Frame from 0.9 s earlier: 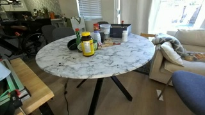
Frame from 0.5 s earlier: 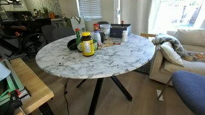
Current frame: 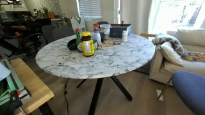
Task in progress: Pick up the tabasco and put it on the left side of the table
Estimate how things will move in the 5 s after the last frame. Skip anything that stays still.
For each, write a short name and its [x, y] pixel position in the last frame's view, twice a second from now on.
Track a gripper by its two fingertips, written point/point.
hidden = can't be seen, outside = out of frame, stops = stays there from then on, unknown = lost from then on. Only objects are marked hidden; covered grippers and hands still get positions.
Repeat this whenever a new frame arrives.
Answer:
green Tabasco bottle with red cap: [79, 41] [79, 41] [79, 41] [79, 41] [79, 41] [79, 41] [78, 39] [72, 31] [64, 22] [65, 23] [66, 22]
gripper: outside [68, 11]/[61, 13] [70, 10]/[63, 13] [76, 22]/[70, 22] [78, 31]/[72, 30] [79, 34]/[75, 33] [79, 34]/[77, 34] [70, 19]/[68, 19] [63, 11]/[60, 11] [64, 13]/[61, 14] [66, 15]/[63, 16]

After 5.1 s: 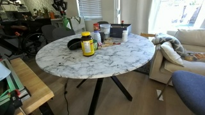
green Tabasco bottle with red cap: [66, 22] [68, 22] [70, 23] [72, 26] [72, 28] [73, 30] stops
gripper: [66, 15]/[63, 16] [66, 15]/[64, 15] [69, 17]/[67, 17] [73, 20]/[71, 21] [74, 22]/[71, 23] [73, 24]/[71, 25] [72, 25]/[70, 25] [72, 25]/[70, 25] [73, 26]/[71, 26] [74, 25]/[70, 26] [75, 15]/[68, 16]

